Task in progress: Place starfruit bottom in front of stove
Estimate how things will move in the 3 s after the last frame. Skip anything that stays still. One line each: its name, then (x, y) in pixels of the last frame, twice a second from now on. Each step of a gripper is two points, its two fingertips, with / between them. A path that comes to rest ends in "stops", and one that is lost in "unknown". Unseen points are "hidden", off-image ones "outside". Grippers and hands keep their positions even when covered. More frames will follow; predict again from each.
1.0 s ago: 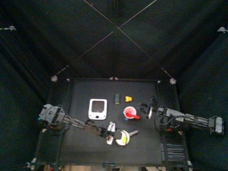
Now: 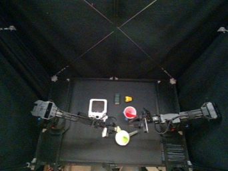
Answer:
pale green starfruit piece: (118, 129) (115, 130) (112, 131) (109, 130) (106, 131) (102, 132) (100, 133)
robot's left gripper: (118, 128)/(116, 135) (116, 127)/(115, 135) (113, 129)/(112, 136) (110, 128)/(109, 135) (103, 125)/(103, 132) (101, 130)/(101, 137) (102, 130)/(102, 138)
robot's right gripper: (131, 128)/(130, 121) (131, 139)/(131, 133) (128, 139)/(127, 133) (125, 137)/(125, 130) (125, 137)/(124, 130) (125, 137)/(124, 131) (129, 140)/(128, 133)

